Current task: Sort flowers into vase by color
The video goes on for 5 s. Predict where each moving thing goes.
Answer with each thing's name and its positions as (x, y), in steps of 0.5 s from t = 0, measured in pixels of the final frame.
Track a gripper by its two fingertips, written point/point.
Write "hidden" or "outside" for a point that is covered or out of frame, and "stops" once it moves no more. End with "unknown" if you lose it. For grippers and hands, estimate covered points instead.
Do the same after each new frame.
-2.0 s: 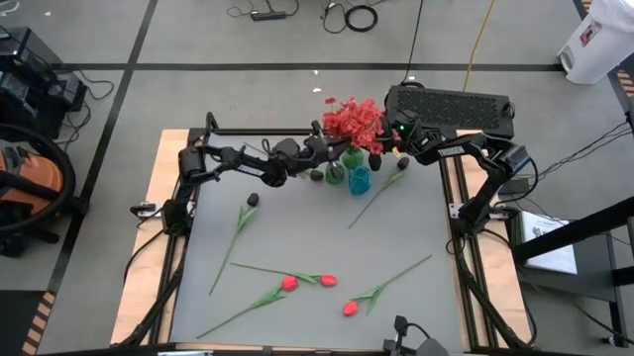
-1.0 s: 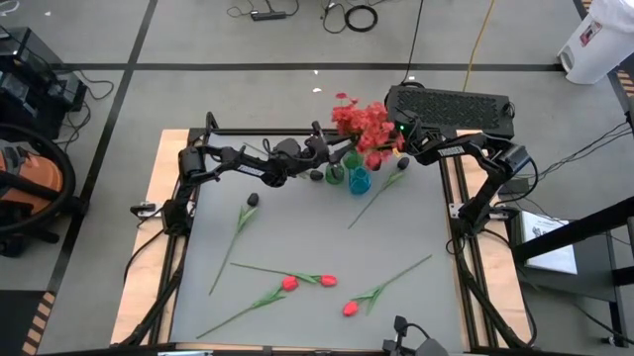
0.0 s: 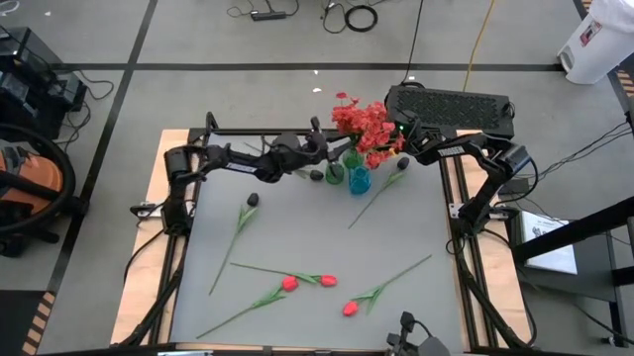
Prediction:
robot's left gripper: (352, 135)/(355, 141) (345, 142)/(347, 149) (314, 145)/(316, 152) (277, 145)/(279, 151) (254, 155)/(257, 162) (239, 165)/(242, 171) (242, 185)/(246, 189) (229, 208)/(233, 211) (233, 220)/(238, 223) (234, 224)/(239, 227) (237, 224)/(242, 228)
robot's right gripper: (357, 139)/(357, 139) (364, 136)/(364, 136) (378, 138)/(378, 138) (391, 145)/(391, 145) stops

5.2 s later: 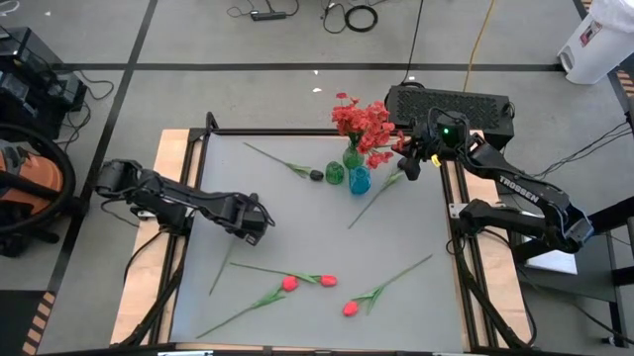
black tulip: (236, 239) (235, 239) (233, 237) (247, 232) (271, 225) (296, 218) (314, 213) (332, 208) (340, 205) (342, 203) (344, 201)
robot's left gripper: (237, 224)/(242, 228) (236, 223)/(242, 227) (238, 224)/(239, 224) (239, 223)/(240, 224) (259, 220)/(259, 220) (301, 215)/(301, 216) (327, 208)/(327, 209) (337, 198)/(337, 199) (340, 206)/(340, 207) (340, 203)/(340, 204) (346, 202)/(346, 203)
robot's right gripper: (391, 148)/(391, 148) (391, 148)/(391, 148) (391, 148)/(391, 148) (391, 148)/(391, 148) (391, 148)/(391, 148) (391, 148)/(391, 148) (395, 150)/(395, 150) (409, 162)/(409, 162) (409, 182)/(409, 182) (397, 188)/(397, 188) (378, 198)/(377, 195)

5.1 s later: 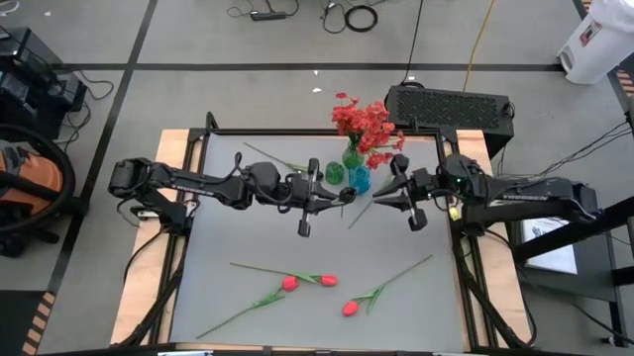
black tulip: (345, 201) (345, 201) (343, 207) (349, 207) (353, 201) (354, 201) (355, 202) (358, 200) (365, 197) (376, 192) (404, 176)
robot's left gripper: (346, 201)/(346, 202) (346, 201)/(346, 202) (345, 207)/(345, 208) (352, 208)/(352, 209) (355, 199)/(355, 200) (355, 199)/(355, 200) (355, 201)/(355, 201) (355, 202)/(355, 204) (356, 199)/(354, 207) (348, 188)/(349, 196) (330, 177)/(331, 185)
robot's right gripper: (374, 201)/(373, 196) (361, 210)/(358, 201) (357, 209)/(354, 201) (370, 209)/(368, 202) (376, 210)/(376, 202) (360, 206)/(363, 199) (347, 209)/(349, 201) (348, 204)/(348, 203) (350, 200)/(350, 200) (369, 186)/(369, 186) (400, 177)/(400, 177)

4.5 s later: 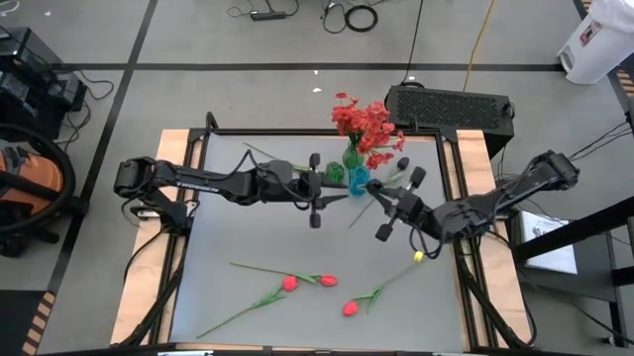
black tulip: (376, 192) (404, 176) (423, 168) (422, 174) (416, 176) (421, 169) (415, 166) (407, 166) (402, 168) (397, 171) (390, 172)
robot's left gripper: (348, 188)/(349, 196) (330, 177)/(331, 185) (316, 174)/(318, 181) (296, 166)/(298, 173) stops
robot's right gripper: (369, 186)/(369, 186) (400, 177)/(400, 177) (419, 168)/(419, 168) (414, 175)/(414, 175) (413, 173)/(413, 173) (413, 167)/(413, 167) (409, 159)/(409, 159) (397, 163)/(397, 163) (389, 167)/(389, 167) (382, 173)/(384, 169) (378, 176)/(385, 163)

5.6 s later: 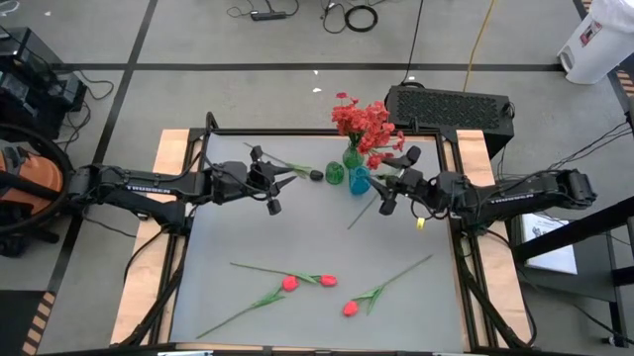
robot's left gripper: (294, 169)/(296, 176) (293, 170)/(296, 176) (293, 170)/(296, 177) (293, 171)/(295, 178) (293, 171)/(295, 177) (292, 172)/(295, 178) (291, 174)/(293, 181) (293, 178)/(294, 185) (291, 180)/(292, 187) (291, 186)/(292, 193) (295, 198)/(295, 205)
robot's right gripper: (365, 175)/(373, 157) (366, 166)/(377, 151) (367, 163)/(379, 148) (374, 166)/(385, 151) (379, 180)/(389, 164) (383, 188)/(392, 174) (388, 186)/(398, 179) (395, 183)/(405, 183) (396, 181)/(406, 185) (389, 181)/(399, 187) (391, 174)/(399, 182)

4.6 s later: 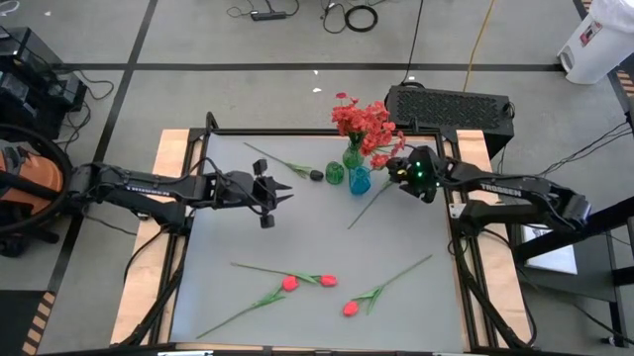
black tulip: (381, 191) (381, 191) (381, 191) (380, 190) (382, 190) (396, 187) (413, 184) (419, 191) (422, 200) (425, 199) (415, 200)
robot's left gripper: (292, 188)/(293, 195) (296, 199)/(296, 206) (297, 200)/(297, 207) (297, 204)/(297, 211) (297, 206)/(297, 213) (299, 205)/(299, 212) (304, 201)/(305, 208) (307, 196)/(309, 203) (307, 187)/(309, 195) stops
robot's right gripper: (389, 180)/(398, 187) (390, 176)/(399, 184) (383, 173)/(391, 181) (384, 174)/(389, 178) (387, 175)/(387, 175) (401, 171)/(401, 171) (415, 167)/(415, 167) (418, 180)/(418, 180) (420, 192)/(420, 192) (428, 191)/(428, 191) (414, 197)/(414, 197)

